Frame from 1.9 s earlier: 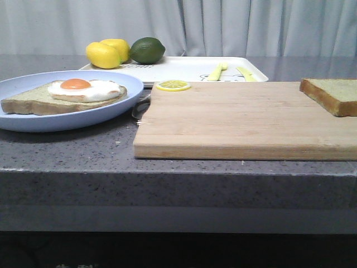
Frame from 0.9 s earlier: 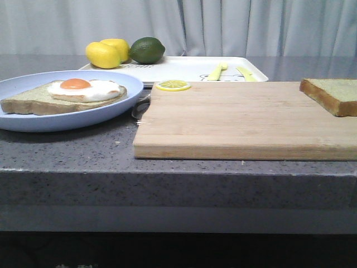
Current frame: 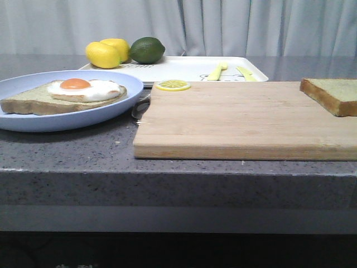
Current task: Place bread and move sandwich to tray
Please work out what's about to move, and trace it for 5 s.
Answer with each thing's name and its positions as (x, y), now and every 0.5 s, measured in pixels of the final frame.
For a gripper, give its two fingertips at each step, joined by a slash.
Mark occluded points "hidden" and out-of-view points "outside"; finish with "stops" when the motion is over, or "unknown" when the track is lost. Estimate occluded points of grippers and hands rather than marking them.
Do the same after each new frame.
plain bread slice: (335, 97) (335, 97) (335, 97) (335, 96) (320, 62) (304, 27) hidden hidden (55, 71) (56, 77) (57, 78)
right gripper: outside outside outside outside outside outside outside outside (88, 56)/(104, 64) (83, 55)/(106, 74) (112, 18)/(136, 39)

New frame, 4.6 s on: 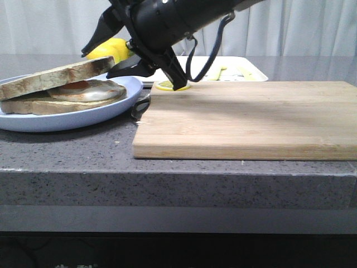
plain bread slice: (57, 78) (57, 78) (57, 78) (57, 78) (57, 78) (57, 78) (53, 78) (48, 77) (45, 74) (57, 47) (97, 22)
light blue plate: (64, 102) (64, 102) (64, 102) (64, 102) (64, 102) (64, 102) (59, 102) (54, 102) (50, 100) (59, 73) (98, 43)
toast with fried egg: (66, 98) (66, 98) (66, 98) (66, 98) (66, 98) (66, 98) (62, 98) (56, 99) (52, 97) (63, 72) (104, 43)
right gripper: (81, 55)/(107, 76) (119, 9)/(143, 30) outside outside outside outside outside outside outside outside outside

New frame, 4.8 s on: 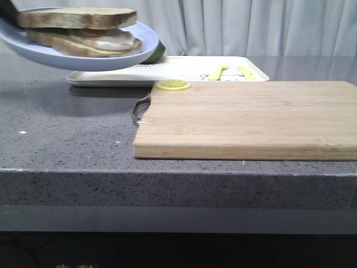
plain bread slice: (77, 18) (127, 27) (150, 40) (155, 47) (156, 50) stops
light blue plate: (78, 41) (128, 46) (153, 57) (157, 66) stops
toast with fried egg: (85, 42) (133, 45) (156, 54) (159, 62) stops
left gripper: (22, 28)/(12, 38) (82, 39)/(73, 44) (112, 56)/(103, 59) (120, 60)/(107, 67) (121, 46)/(102, 57) outside outside outside outside outside outside

